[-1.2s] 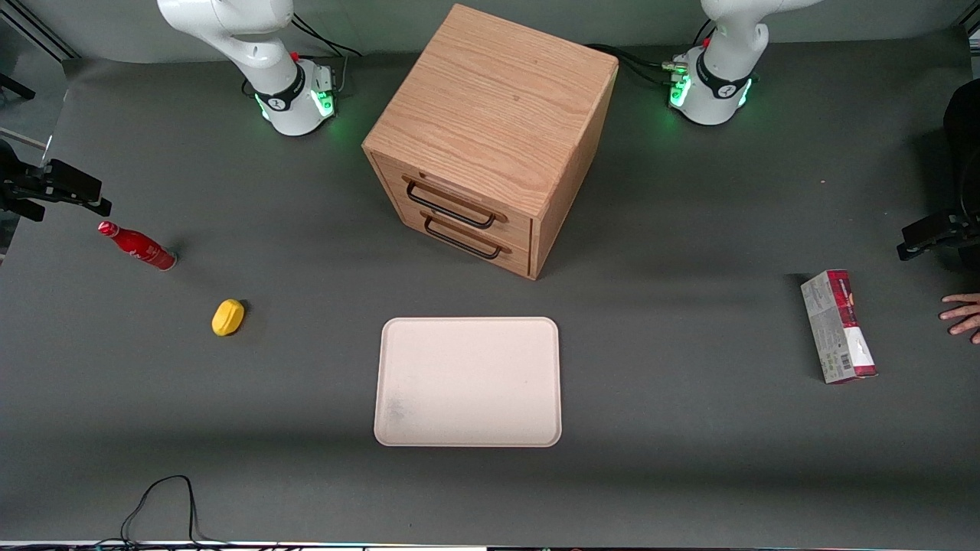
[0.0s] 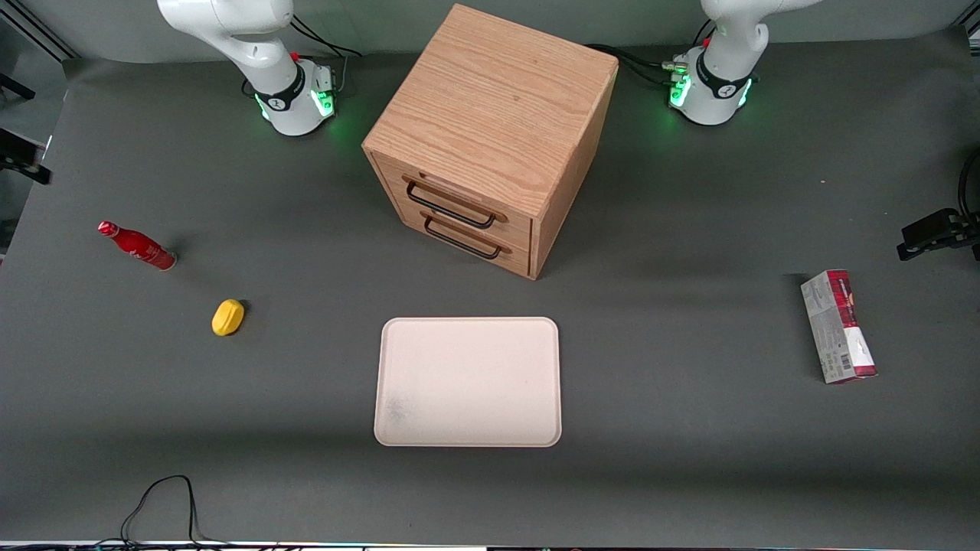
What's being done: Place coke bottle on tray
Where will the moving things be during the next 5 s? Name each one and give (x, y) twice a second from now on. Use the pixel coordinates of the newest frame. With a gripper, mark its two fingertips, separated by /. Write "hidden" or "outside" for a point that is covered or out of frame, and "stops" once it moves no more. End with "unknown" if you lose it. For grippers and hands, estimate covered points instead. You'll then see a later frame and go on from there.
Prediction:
red coke bottle: (139, 246) (139, 246) (139, 246) (139, 246) (139, 246) (139, 246) (125, 246) (107, 245) (88, 244) (41, 229) (77, 255)
gripper: outside/(50, 180) outside/(16, 167) outside/(46, 183) (41, 217)/(87, 208) (73, 239)/(117, 232) (89, 237)/(131, 231) (96, 236)/(132, 231) (111, 236)/(124, 234) (72, 235)/(87, 232) outside outside

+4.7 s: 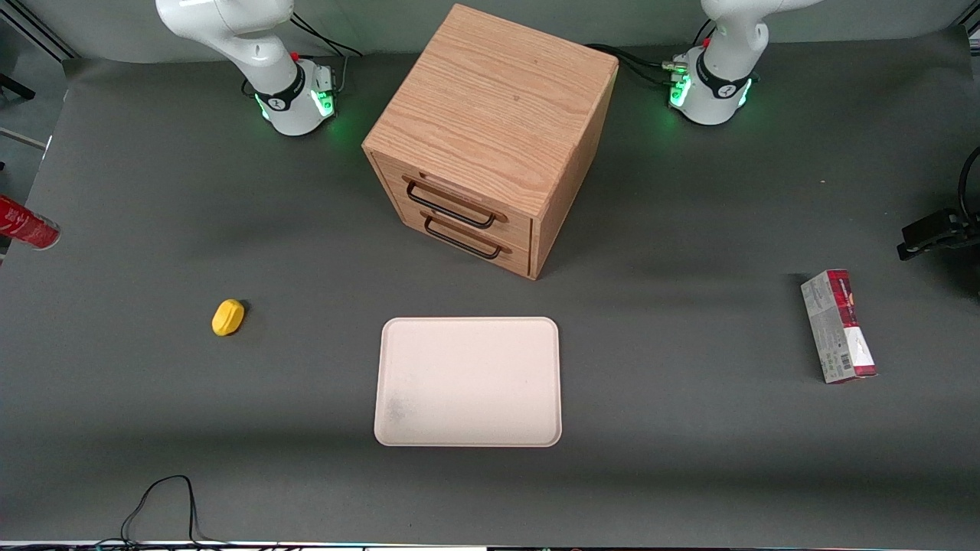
red coke bottle: (15, 220) (130, 285) (234, 319) (332, 335) (380, 366) (395, 391) (398, 398) (389, 390) stops
gripper: outside (39, 266)/(62, 257) (248, 303)/(268, 297) (320, 315)/(340, 309) (362, 358)/(379, 352) (377, 385)/(392, 380) (378, 389)/(397, 382) (354, 384)/(403, 370) (314, 339)/(370, 326) (207, 276)/(270, 269) (110, 244)/(169, 239)

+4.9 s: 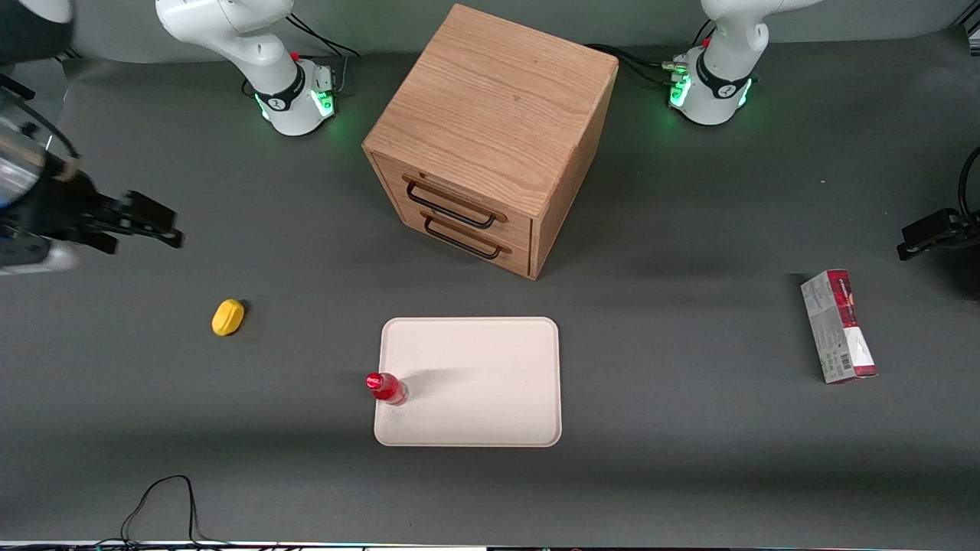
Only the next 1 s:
gripper: (121, 248)/(181, 242) (61, 224)/(120, 220) (51, 222)/(112, 219)

